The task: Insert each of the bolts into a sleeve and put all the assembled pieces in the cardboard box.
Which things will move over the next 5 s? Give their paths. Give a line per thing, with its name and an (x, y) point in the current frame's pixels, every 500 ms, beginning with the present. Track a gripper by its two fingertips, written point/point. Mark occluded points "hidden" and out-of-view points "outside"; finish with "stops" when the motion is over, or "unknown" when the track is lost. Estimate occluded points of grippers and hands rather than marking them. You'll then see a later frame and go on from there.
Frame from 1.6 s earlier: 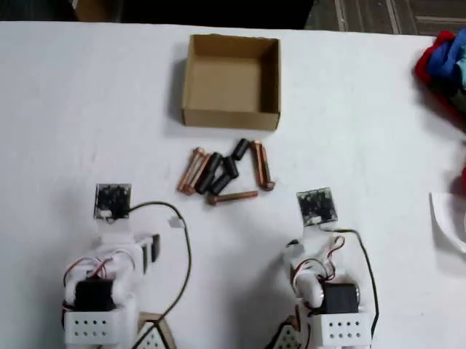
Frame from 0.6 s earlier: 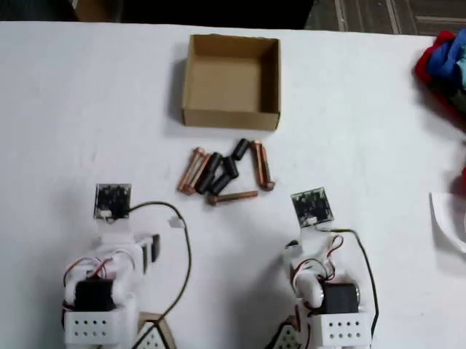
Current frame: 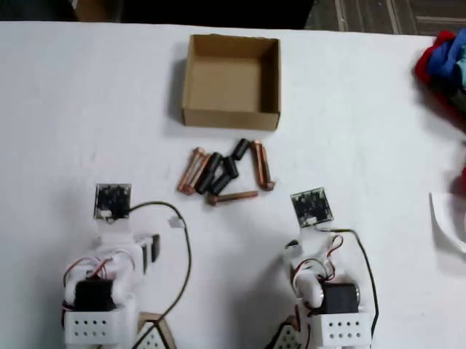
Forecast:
right gripper: (295, 242)/(301, 240) (286, 216)/(293, 214) (277, 191)/(285, 188) (259, 161)/(271, 156) (232, 151)/(250, 143) (221, 151)/(243, 145) (216, 152)/(241, 149) (211, 153)/(240, 151) (208, 153)/(240, 151) (220, 153)/(242, 149) (229, 154)/(249, 151)

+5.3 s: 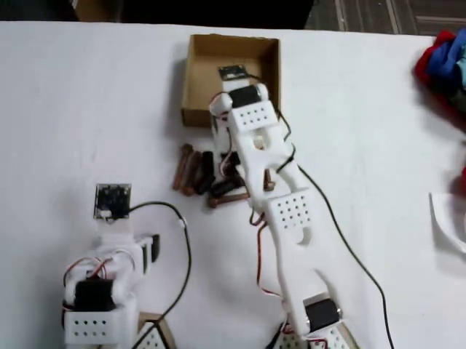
copper bolt: (182, 167) (182, 167) (182, 167) (182, 167) (182, 167) (182, 167) (182, 166) (179, 165) (160, 180) (149, 171) (137, 142)
black sleeve: (239, 159) (289, 127) hidden hidden hidden hidden hidden hidden hidden hidden (264, 165)
left gripper: (134, 246)/(128, 246) (134, 246)/(128, 246) (98, 197)/(70, 203) (110, 176)/(73, 174) (153, 161)/(120, 157) (186, 159)/(159, 152) (191, 160)/(169, 155) (184, 156)/(174, 153) (165, 169)/(157, 167) (153, 164)/(145, 162) (143, 137)/(133, 136)
right gripper: (233, 161)/(245, 159) (283, 128)/(295, 127) (305, 183)/(317, 182) (307, 199)/(319, 197) (307, 199)/(318, 197) (307, 198)/(318, 197) (307, 198)/(318, 197) (307, 198)/(318, 197) (307, 198)/(318, 197) (280, 201)/(291, 198) (262, 173)/(273, 171)

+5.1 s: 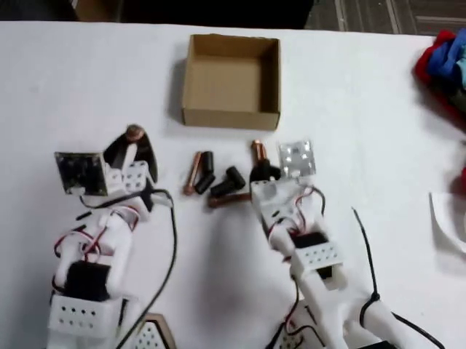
copper bolt: (135, 136) (189, 108) (214, 116) (256, 108) (260, 96) (261, 101) (267, 112) (266, 126) (263, 135) (263, 142) (263, 148)
black sleeve: (264, 165) (262, 145) (264, 149) (264, 150) (265, 150) (265, 150) hidden (265, 150) stops
left gripper: (141, 131)/(130, 130) (196, 107)/(186, 104) (219, 117)/(210, 113) (261, 109)/(253, 104) (264, 98)/(255, 92) (265, 102)/(256, 96) (272, 113)/(264, 107) (270, 127)/(261, 122) (268, 137)/(259, 131) (267, 144)/(259, 138) (268, 151)/(258, 143)
right gripper: (258, 166)/(270, 164) (256, 146)/(268, 146) (257, 151)/(270, 149) stops

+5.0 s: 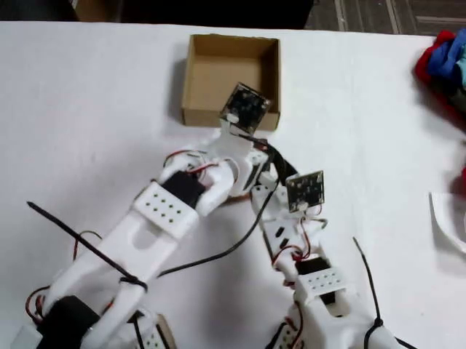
copper bolt: (263, 148) (275, 146) (288, 113) (272, 103) (263, 90) (260, 85) (260, 88) (259, 91) (260, 93) (261, 95) hidden
black sleeve: (265, 150) (275, 148) (293, 111) hidden hidden hidden hidden hidden hidden hidden hidden
left gripper: (268, 151)/(258, 143) (209, 91)/(184, 84) (144, 129)/(120, 126) (129, 152)/(111, 152) (131, 160)/(114, 159) stops
right gripper: (258, 151)/(271, 150) (268, 150)/(281, 148) (283, 112)/(296, 112) (266, 100)/(279, 98) (257, 92)/(269, 89) (254, 88)/(266, 86) (254, 92)/(266, 90) (253, 95)/(266, 92) (253, 96)/(266, 94) (253, 96)/(269, 93) (258, 89)/(273, 87)

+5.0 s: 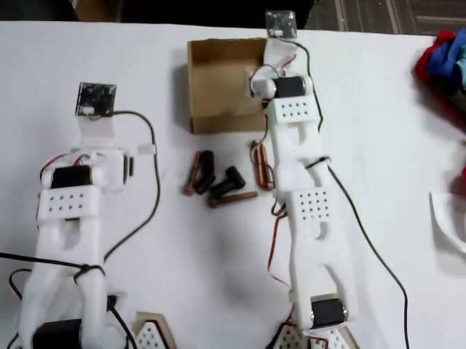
black sleeve: (235, 177) (235, 177) (235, 177) (235, 177) (235, 177) (235, 177) (232, 179) (230, 169) (233, 168) (240, 172) (247, 171)
left gripper: (132, 163)/(115, 162) (132, 163)/(115, 162) (132, 163)/(115, 162) (132, 163)/(115, 162) (124, 154)/(103, 154) (124, 159)/(101, 159) stops
right gripper: (258, 89)/(273, 87) (284, 101)/(300, 101) (288, 106)/(304, 106) (297, 107)/(312, 107) (265, 133)/(282, 130) (226, 169)/(242, 162) (219, 180)/(234, 173) (223, 175)/(239, 168) (227, 174)/(242, 167) (235, 176)/(247, 170) (242, 174)/(253, 169)

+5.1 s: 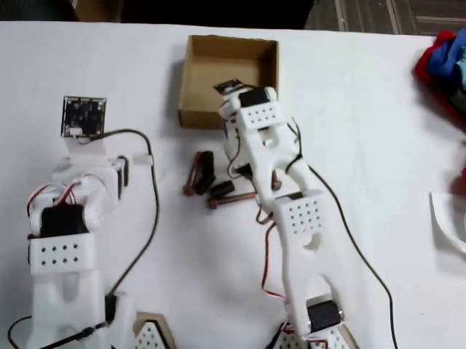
copper bolt: (193, 174) (193, 174) (193, 174) (193, 174) (188, 176) (166, 163) (143, 155) (151, 198) (154, 218) (154, 216) (152, 199)
black sleeve: (248, 171) (258, 143) hidden hidden hidden hidden hidden hidden hidden hidden hidden
left gripper: (124, 159)/(101, 159) (131, 166)/(111, 165) (172, 168)/(153, 163) (194, 176)/(178, 170) (186, 184)/(176, 179) (160, 171)/(154, 165) (131, 165)/(126, 158) (135, 204)/(133, 196) (148, 202)/(121, 187) (158, 238)/(133, 230) (157, 235)/(133, 232)
right gripper: (243, 174)/(254, 169) (253, 146)/(264, 142) (288, 173)/(299, 170) (309, 189)/(321, 187) stops

